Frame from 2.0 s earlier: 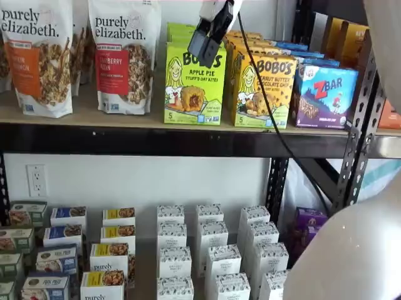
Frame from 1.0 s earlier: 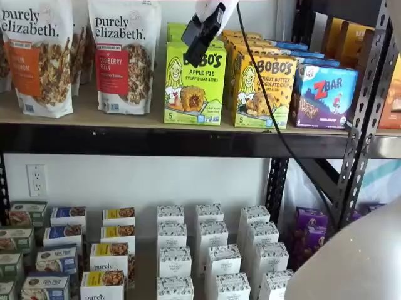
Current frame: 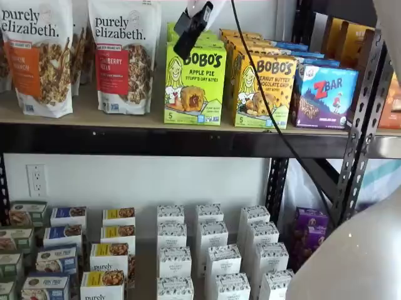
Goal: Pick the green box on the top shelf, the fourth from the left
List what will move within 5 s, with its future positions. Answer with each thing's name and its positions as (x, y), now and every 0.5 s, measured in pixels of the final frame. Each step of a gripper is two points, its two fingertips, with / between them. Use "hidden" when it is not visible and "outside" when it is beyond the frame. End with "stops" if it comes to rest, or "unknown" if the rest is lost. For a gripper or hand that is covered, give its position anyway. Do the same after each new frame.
black two-finger gripper: (180, 56)/(179, 32) (177, 53)/(177, 30) (177, 52)/(177, 29) (179, 54)/(178, 31) (182, 56)/(180, 34) (184, 59)/(181, 37) (183, 58)/(180, 36) (183, 63)/(179, 42) (185, 67)/(180, 47) (185, 70)/(180, 50) (184, 74)/(180, 54)

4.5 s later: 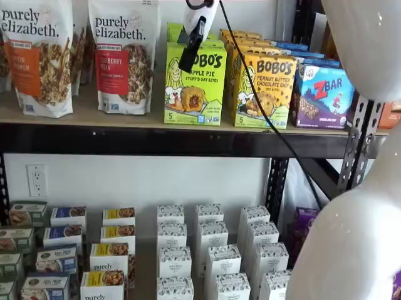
black two-finger gripper: (185, 70)/(180, 50) (184, 74)/(180, 54) (182, 74)/(179, 54) (182, 74)/(179, 56) (181, 75)/(179, 59) (181, 75)/(179, 60) (182, 74)/(180, 60) (180, 74)/(180, 61) (181, 74)/(180, 61) (181, 74)/(180, 61) (183, 71)/(182, 58)

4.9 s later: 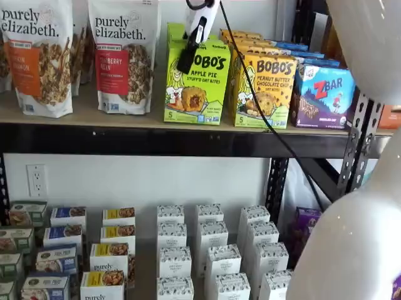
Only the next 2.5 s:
green Bobo's apple pie box: (196, 82) (198, 80) (202, 74) (212, 73) (218, 77) (224, 82)
black two-finger gripper: (183, 72)/(182, 59) (183, 68)/(182, 55) (187, 62)/(186, 49) (200, 59)/(198, 46) (206, 64)/(203, 50) (212, 68)/(209, 55)

